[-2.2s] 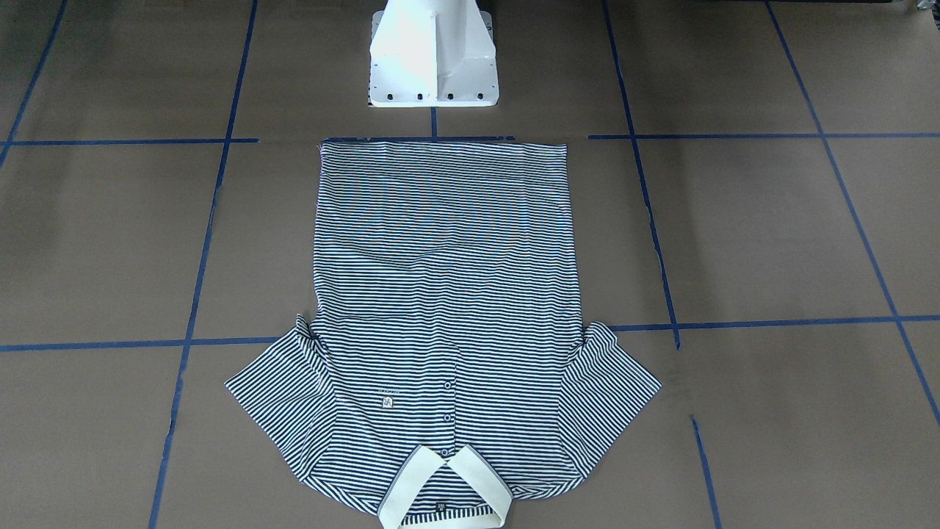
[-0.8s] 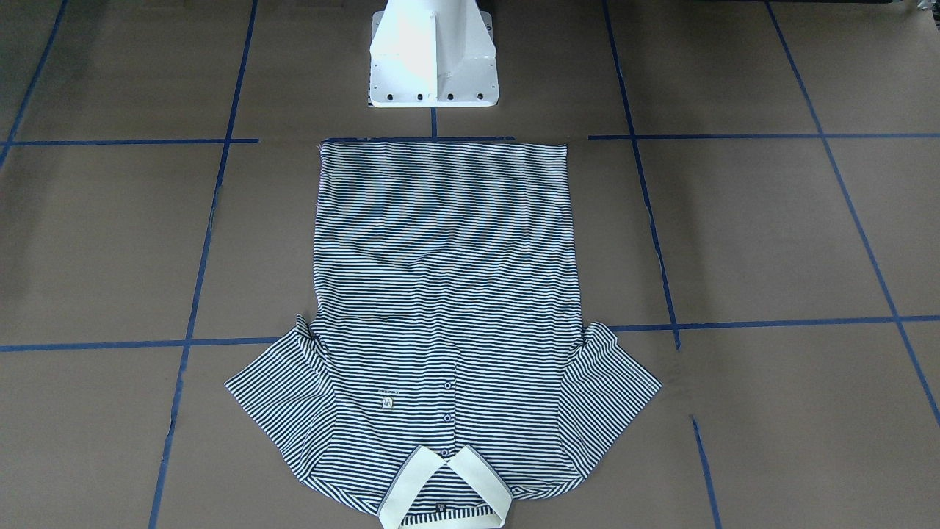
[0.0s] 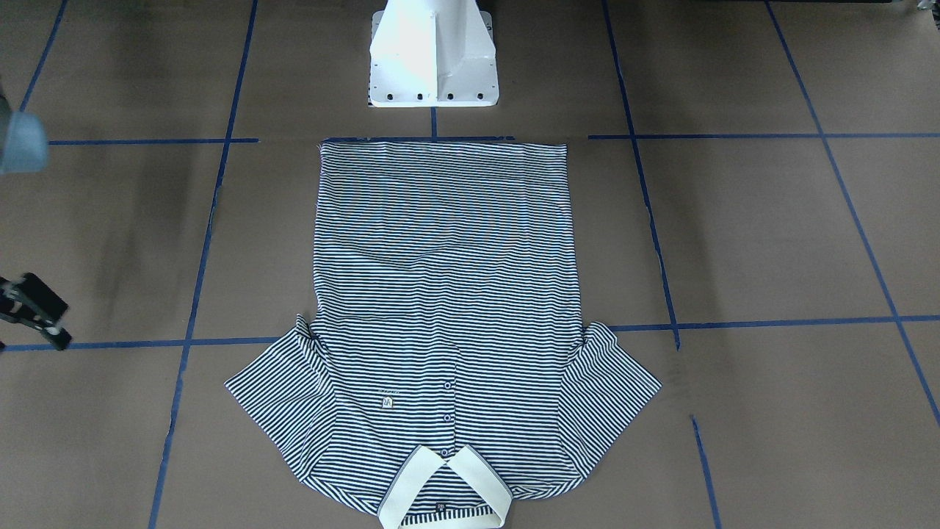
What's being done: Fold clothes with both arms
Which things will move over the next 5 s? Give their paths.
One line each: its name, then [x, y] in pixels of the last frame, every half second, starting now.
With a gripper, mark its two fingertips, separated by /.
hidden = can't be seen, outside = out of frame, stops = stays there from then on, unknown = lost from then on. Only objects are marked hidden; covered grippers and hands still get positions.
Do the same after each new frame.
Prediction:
robot's right gripper: [65, 346]/[3, 353] [216, 397]/[178, 395] [247, 389]/[214, 388] [248, 386]/[217, 385] [247, 385]/[220, 384] [233, 387]/[232, 387] [247, 391]/[247, 391] [334, 385]/[334, 385] [372, 394]/[372, 394] [397, 400]/[377, 392] [421, 394]/[361, 378]

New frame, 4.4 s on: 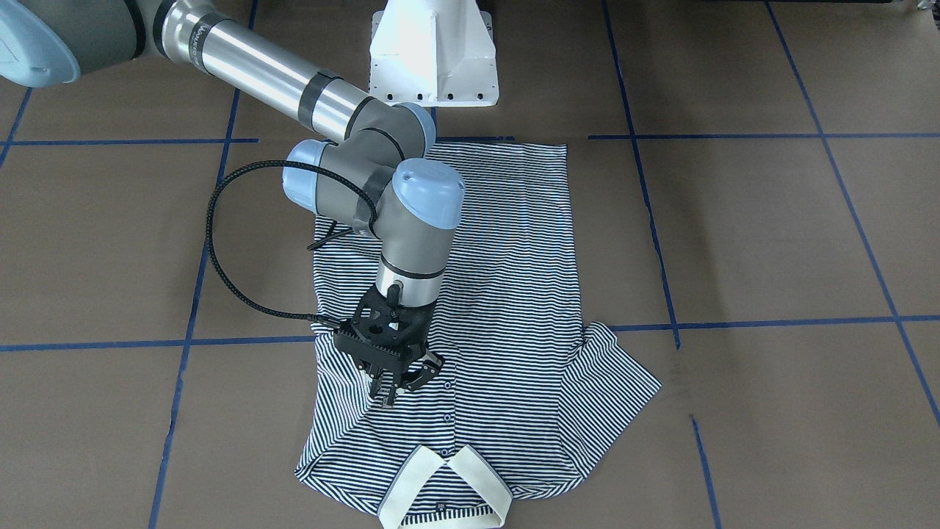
robot's left gripper: outside outside [913, 350]/[848, 319] [765, 369]/[728, 360] [688, 371]/[663, 368] [665, 378]/[644, 378] [663, 387]/[642, 387] [662, 392]/[644, 392] [652, 392]/[648, 391] [618, 386]/[617, 386] [538, 388]/[537, 388]
robot's right gripper: [390, 400]/[377, 395] [422, 394]/[367, 378] [355, 388]/[287, 382] [210, 367]/[137, 379] [173, 361]/[100, 376] [169, 362]/[97, 377] stops

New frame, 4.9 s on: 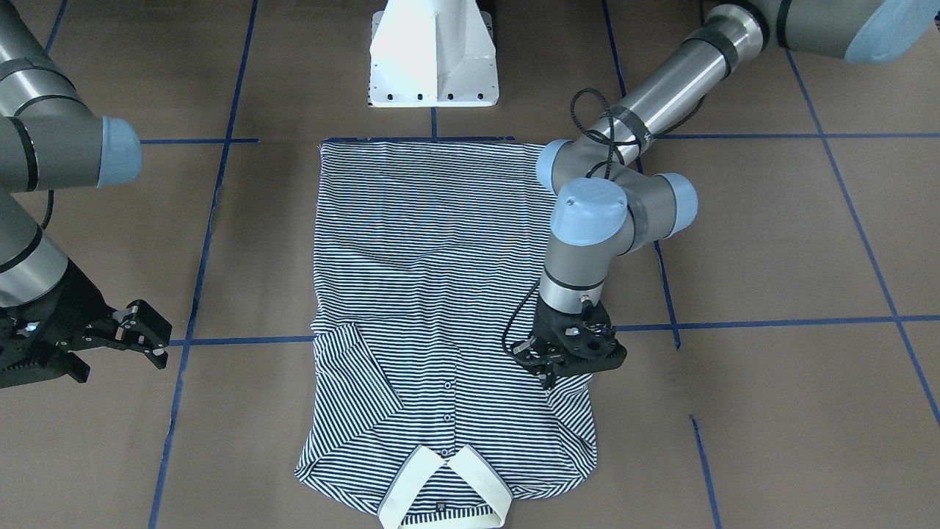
robot's left gripper: [552, 383]/[550, 383] [543, 389]/[514, 389] [567, 335]/[510, 325] [593, 261]/[540, 246] [593, 192]/[550, 182] [574, 164]/[547, 161] [574, 158]/[549, 156] [572, 158]/[551, 156] [571, 158]/[553, 156] [568, 154]/[555, 153] [558, 150]/[558, 150]
robot's right gripper: [163, 362]/[91, 376] [173, 360]/[102, 373] [267, 309]/[204, 315] [349, 180]/[299, 182] [356, 129]/[312, 128] stops

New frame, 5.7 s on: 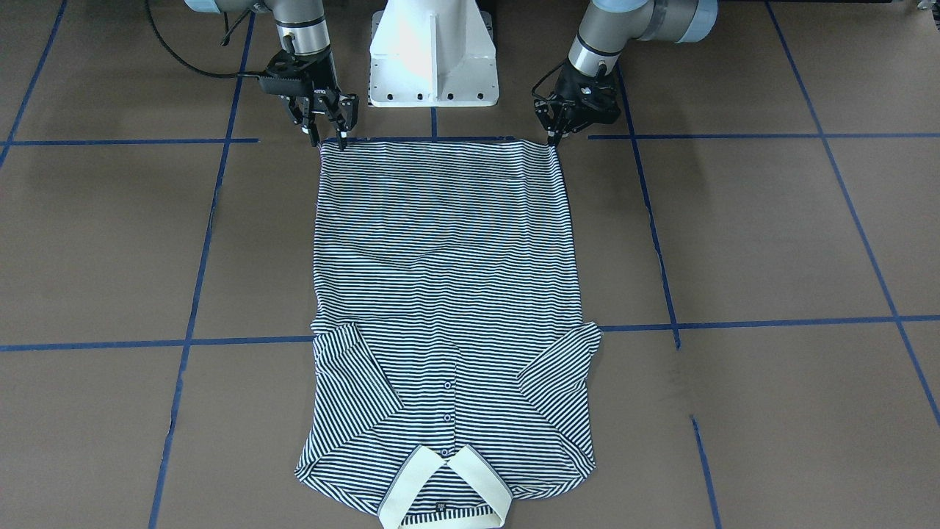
striped polo shirt with white collar: [446, 334] [446, 334] [446, 334] [445, 334] [440, 291] [435, 246] [434, 236] [438, 267] [442, 298] stops
robot's left gripper: [552, 146]/[551, 146] [551, 146]/[551, 146] [552, 146]/[551, 146] [548, 142]/[548, 142] [544, 82]/[543, 81] [548, 11]/[547, 11] [558, 96]/[557, 96] [573, 185]/[573, 185] [578, 295]/[577, 295] [590, 336]/[589, 336] [591, 337]/[590, 337]
robot's right gripper: [344, 148]/[319, 145] [341, 152]/[315, 149] [339, 154]/[322, 151] [328, 148]/[327, 148] [295, 98]/[294, 98] [273, 33]/[272, 33] [303, 96]/[301, 96] [296, 191]/[295, 191] [300, 293]/[299, 292] [297, 323]/[296, 323] [303, 329]/[301, 329]

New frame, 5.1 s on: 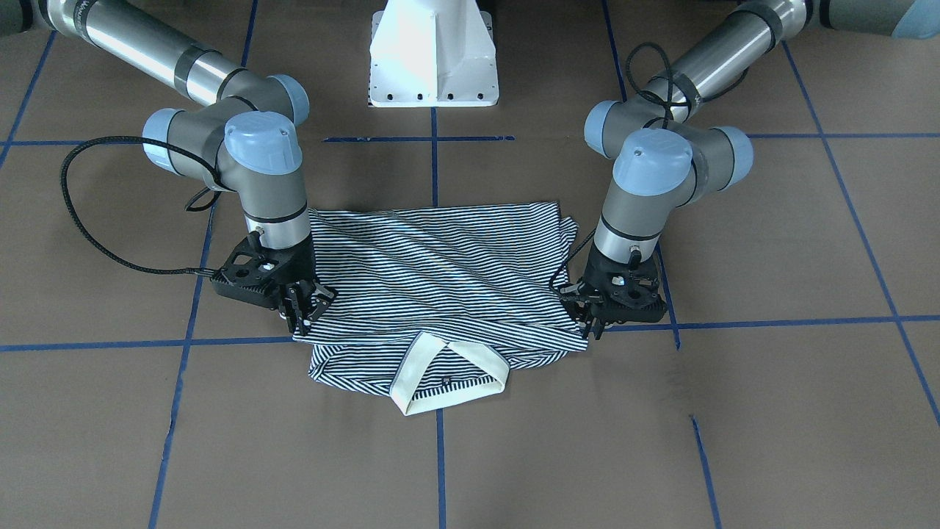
striped polo shirt with white collar: [441, 300] [441, 300] [441, 300] [441, 300] [441, 300] [441, 300] [477, 313] [524, 332] [545, 351] [567, 371] [582, 385]
robot's left gripper: [592, 335]/[587, 335] [616, 287]/[570, 278] [597, 225]/[552, 216] [564, 212]/[549, 210] [558, 209]/[544, 207] [552, 207]/[551, 207] [599, 249]/[599, 249] [695, 360]/[695, 360] [728, 462]/[727, 462] [764, 470]/[751, 469] [813, 463]/[745, 447]
robot's right gripper: [304, 332]/[299, 330] [305, 340]/[258, 334] [302, 338]/[244, 333] [300, 339]/[243, 334] [298, 339]/[241, 334] [297, 339]/[239, 334] [296, 340]/[239, 334] [297, 339]/[240, 334] [301, 337]/[243, 331] [310, 333]/[254, 327] [364, 351]/[319, 339]

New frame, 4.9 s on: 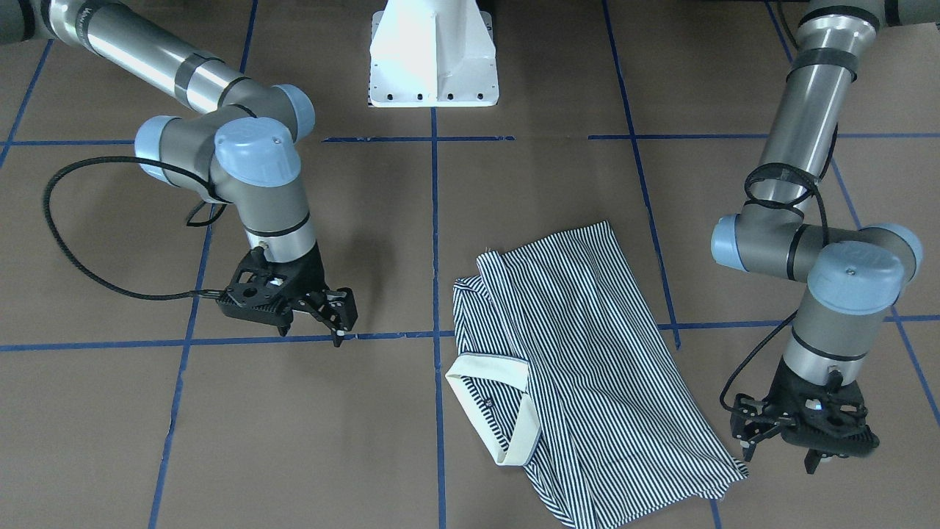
striped polo shirt with white collar: [582, 385] [582, 385] [582, 385] [582, 385] [583, 385] [558, 380] [516, 369] [488, 354] [459, 339] [449, 334] [449, 334]
robot's left gripper: [803, 470]/[750, 459] [813, 457]/[744, 440] [813, 455]/[744, 439] [817, 451]/[748, 435] [820, 448]/[751, 432] [820, 445]/[751, 429] [814, 444]/[745, 427] [807, 443]/[739, 425] [803, 439]/[736, 421] stops
robot's right gripper: [340, 342]/[289, 332] [412, 369]/[382, 357] [455, 371]/[427, 358] [475, 376]/[446, 363] [473, 375]/[454, 367] [462, 367]/[458, 365] [387, 325]/[383, 324] [349, 274]/[343, 273] [359, 237]/[320, 235] [410, 193]/[360, 196] [443, 198]/[397, 202]

